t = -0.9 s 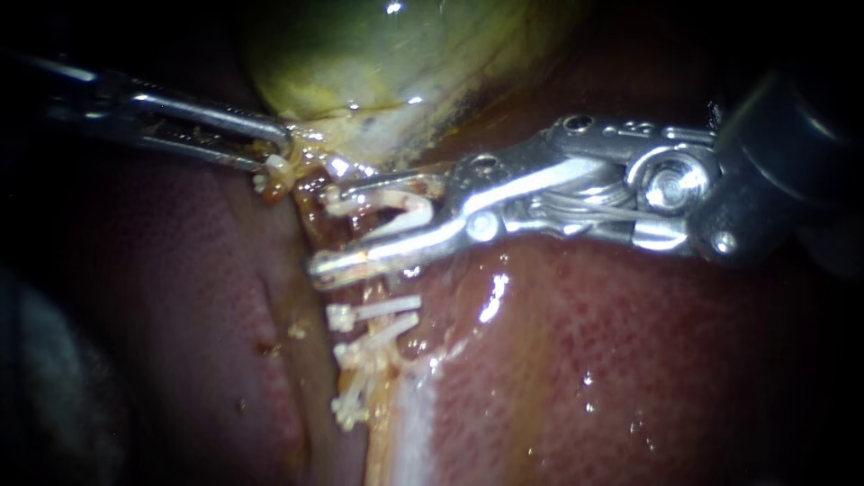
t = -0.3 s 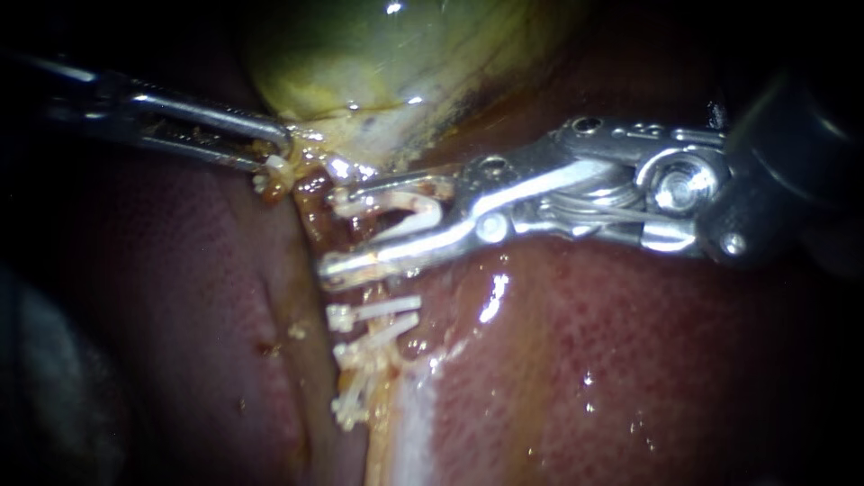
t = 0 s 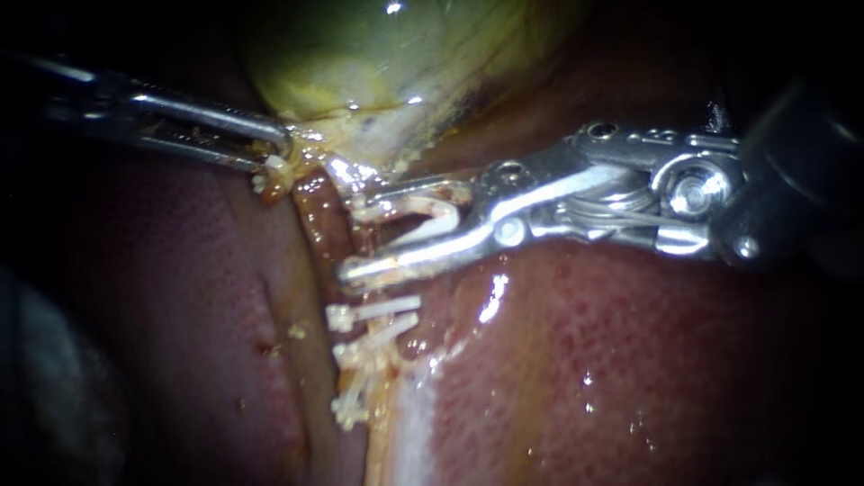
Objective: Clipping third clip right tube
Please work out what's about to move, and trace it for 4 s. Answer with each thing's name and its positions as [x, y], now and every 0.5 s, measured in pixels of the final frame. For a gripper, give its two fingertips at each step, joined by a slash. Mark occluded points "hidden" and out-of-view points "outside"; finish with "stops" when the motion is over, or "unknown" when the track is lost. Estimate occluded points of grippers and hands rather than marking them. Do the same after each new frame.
white surgical clip: [408, 231] [436, 239] [447, 238] [413, 248] [373, 240] [356, 225] [347, 208] [342, 200] [338, 192]
white surgical clip: [373, 312] [373, 312] [373, 312] [373, 312] [373, 309] [373, 309] [366, 293] [362, 284] [358, 275]
white surgical clip: [377, 339] [377, 339] [377, 339] [377, 339] [375, 336] [375, 336] [369, 323] [365, 314] [362, 305]
tan tissue tube: [377, 324] [377, 324] [377, 324] [377, 324] [375, 323] [375, 323] [374, 311] [371, 303] [368, 295]
right gripper: [354, 204]/[340, 277] [381, 216]/[374, 286] [394, 215]/[389, 281] [375, 227]/[357, 286] [335, 223]/[313, 274] [319, 213]/[293, 257] [304, 197]/[279, 236] [294, 193]/[276, 221] [285, 189]/[273, 206]

